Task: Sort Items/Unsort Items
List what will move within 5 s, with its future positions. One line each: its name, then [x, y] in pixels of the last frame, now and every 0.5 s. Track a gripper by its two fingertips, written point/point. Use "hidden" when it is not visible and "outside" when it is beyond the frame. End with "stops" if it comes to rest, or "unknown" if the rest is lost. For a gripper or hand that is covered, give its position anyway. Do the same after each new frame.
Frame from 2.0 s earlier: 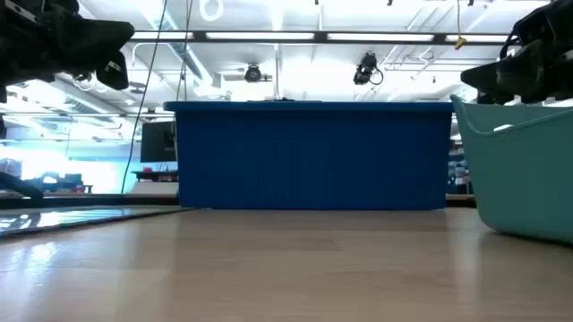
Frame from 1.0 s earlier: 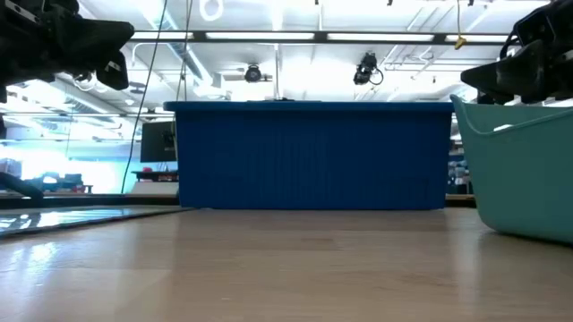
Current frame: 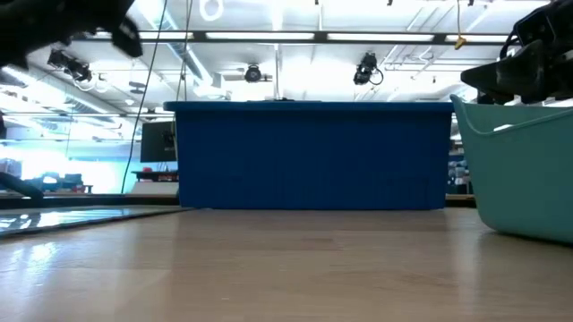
green plastic basket: [548, 172] [548, 172] [548, 172] [548, 172] [548, 172] [544, 173] [542, 172] [464, 115] [412, 101] [403, 100] [353, 91]
robot's left gripper: outside outside outside [441, 59]/[454, 26] [443, 103]/[469, 78] [451, 122]/[477, 98] [440, 137]/[452, 128] [425, 134]/[427, 133] [417, 128]/[423, 122] [362, 96]/[366, 87] [195, 103]/[192, 98]
robot's right gripper: [461, 79]/[460, 80] [461, 79]/[460, 80] [461, 80]/[460, 80] [461, 79]/[460, 80] [461, 79]/[460, 80] [461, 78]/[460, 79] [461, 78]/[460, 79] [461, 78]/[460, 79] [461, 77]/[459, 78] [459, 31]/[457, 32] [455, 39]/[454, 40]

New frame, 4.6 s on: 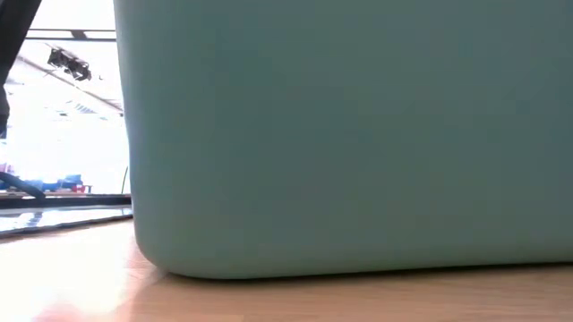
green plastic basket: [403, 100] [341, 89] [279, 78] [242, 72] [244, 72] [246, 72] [166, 97] [329, 161] [335, 150] [340, 147] [340, 147]
robot's left gripper: [334, 99]/[337, 91] [170, 101]/[167, 96] [91, 71]/[87, 68] [124, 53]/[122, 51] [110, 64]/[105, 51] [97, 129]/[86, 122] [158, 144]/[158, 144] [249, 134]/[249, 134] [254, 138]/[256, 137] [258, 128]/[261, 126] [291, 52]/[294, 46]
robot's right gripper: [458, 31]/[457, 32] [454, 42]/[453, 43] [454, 33]/[453, 34] [456, 28]/[452, 34] [457, 27]/[450, 35] [457, 27]/[450, 36] [457, 28]/[450, 36] [454, 30]/[448, 38] [451, 29]/[445, 38] outside/[429, 6] outside

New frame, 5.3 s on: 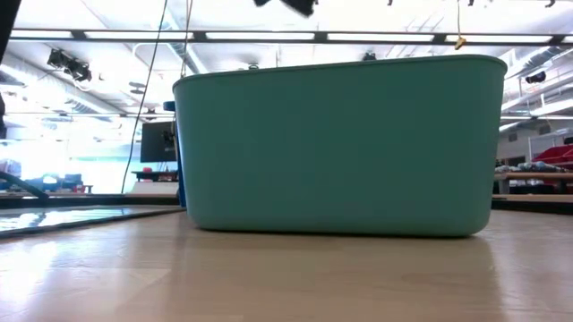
green plastic basket: [340, 147] [340, 147] [345, 143] [356, 125] [348, 108] [310, 91] [324, 98] [325, 86] [320, 69] [315, 52] [313, 48]
yellow cube: hidden hidden hidden hidden hidden hidden hidden [366, 207] [400, 208] [442, 209] [478, 212]
yellow cube: hidden hidden hidden hidden hidden hidden hidden hidden hidden [321, 200] [277, 199]
blue cube: hidden hidden hidden hidden hidden hidden hidden hidden hidden [352, 207] [338, 213]
red cube: hidden hidden hidden hidden hidden hidden hidden hidden hidden [353, 174] [430, 208]
flat green block: hidden hidden hidden hidden hidden hidden hidden hidden hidden [481, 213] [521, 217]
flat red block: hidden hidden hidden hidden hidden hidden hidden hidden hidden [310, 160] [300, 204]
green block: hidden hidden hidden hidden hidden hidden hidden hidden hidden [408, 191] [557, 216]
robot's left gripper: [312, 5]/outside outside outside outside outside outside outside outside outside outside outside
robot's right gripper: outside outside/[492, 6] [505, 96]/[472, 101] [461, 94]/[459, 95] outside outside outside outside outside outside outside

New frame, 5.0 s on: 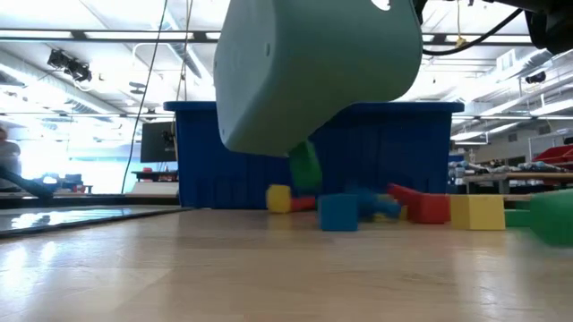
green plastic basket: [313, 48] [308, 46] [344, 41] [415, 33] [503, 54] [561, 92] [571, 109] [571, 107] [571, 106] [571, 107] [560, 103]
yellow cube: [278, 199] [250, 202] [237, 203] stops
red cube: [429, 208] [442, 210] stops
flat red block: [301, 204] [290, 206] [285, 207] stops
green block: [305, 166] [311, 193] [314, 205] stops
flat blue block: [378, 206] [385, 213] [388, 216] stops
flat yellow block: [394, 213] [404, 213] [409, 213] stops
red block: [406, 196] [421, 202] [427, 205] stops

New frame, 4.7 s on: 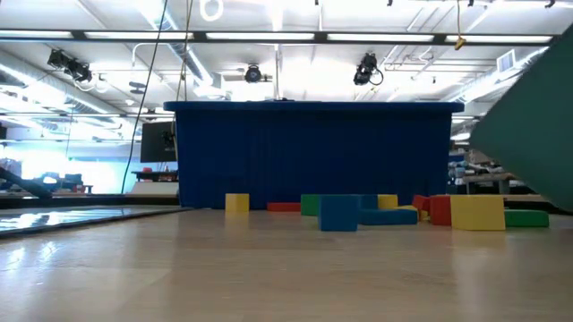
green plastic basket: [571, 109] [548, 97] [524, 85] [478, 79] [460, 72] [455, 69] [453, 68] [487, 77] [530, 88] [571, 98] [571, 134]
red cube: [448, 210] [444, 210] [440, 210] stops

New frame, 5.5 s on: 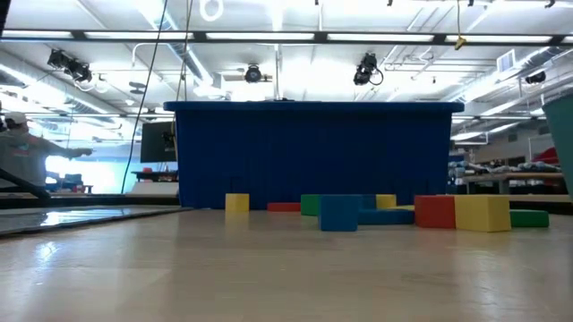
green plastic basket: [571, 157] [571, 157] [571, 153] [571, 150] [571, 150] [546, 130] [488, 45] [389, 53] [290, 62] [272, 58] [264, 55]
yellow cube: [483, 213] [483, 213] [483, 213] [483, 213] [483, 213] [462, 214] stops
flat green block: [525, 218] [525, 218] [525, 218] [525, 218] [520, 218] [492, 214] stops
red cube: hidden hidden hidden hidden hidden hidden hidden hidden hidden [316, 128] [423, 190]
robot's right gripper: outside outside outside outside outside [539, 89]/[540, 89] outside outside outside outside outside

